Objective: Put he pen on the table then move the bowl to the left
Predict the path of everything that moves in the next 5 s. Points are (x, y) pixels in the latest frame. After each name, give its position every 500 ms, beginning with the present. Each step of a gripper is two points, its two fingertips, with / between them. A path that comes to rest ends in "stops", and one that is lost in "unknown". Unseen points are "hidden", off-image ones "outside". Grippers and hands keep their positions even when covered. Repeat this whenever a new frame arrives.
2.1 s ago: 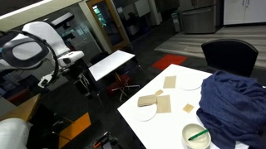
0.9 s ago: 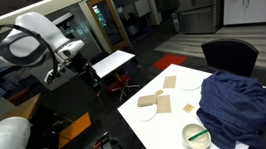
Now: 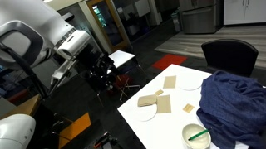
gripper: (118, 89)/(120, 74) (135, 99)/(134, 80) (165, 111)/(158, 90) (173, 119)/(165, 97) (178, 121)/(169, 99) (190, 136)/(180, 113) (196, 146)/(186, 124) (193, 145)/(185, 126) (196, 143)/(189, 130) (197, 141)/(190, 129) (200, 143)/(193, 131)

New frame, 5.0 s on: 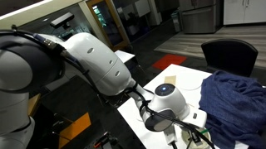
green pen: (199, 135) (199, 135) (199, 135) (199, 134) (195, 126) (182, 111) (177, 108) (179, 112) (169, 117) (170, 120) (172, 122)
gripper: (200, 143)/(193, 131) (202, 142)/(195, 131) (204, 140)/(197, 131) (202, 138)/(200, 136) (198, 128)/(196, 126) (182, 113)/(181, 112) (178, 110)/(177, 108) (180, 115)/(179, 113) (170, 118)/(168, 117) (172, 122)/(170, 121) (174, 123)/(172, 122)

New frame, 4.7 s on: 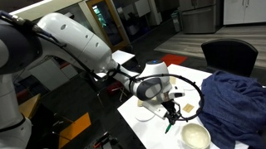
gripper: (174, 123)/(172, 122) (173, 122)/(171, 121) (175, 123)/(173, 122) (176, 126)/(174, 124) (181, 124)/(171, 119) (183, 115)/(171, 109) (186, 118)/(175, 110) (187, 126)/(176, 116) (188, 134)/(176, 123) (189, 136)/(177, 125) (192, 135)/(179, 125)

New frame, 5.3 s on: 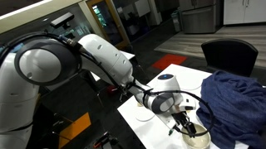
cream bowl: (196, 137) (196, 137) (197, 137) (195, 136) (192, 134) (190, 130) (186, 122) (183, 117) (180, 112) (177, 106) (173, 102)
gripper: (192, 136)/(179, 126) (193, 137)/(180, 126) (189, 136)/(183, 132) (186, 135)/(185, 133) (185, 132)/(184, 131) (181, 124)/(180, 123) (178, 117)/(177, 117) (175, 113)/(174, 113) (173, 109)/(172, 109) (170, 104)/(168, 104) (167, 101)/(166, 101)

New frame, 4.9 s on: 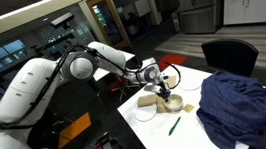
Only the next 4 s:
cream bowl: (173, 102) (175, 99) (176, 95) (177, 93) (177, 95) stops
gripper: (167, 101)/(166, 101) (168, 98)/(167, 98) (170, 94)/(169, 94) (171, 92)/(170, 92) (171, 95)/(170, 94) (173, 93)/(167, 93) (172, 88)/(163, 87) (169, 81)/(160, 80) (165, 78)/(157, 76)

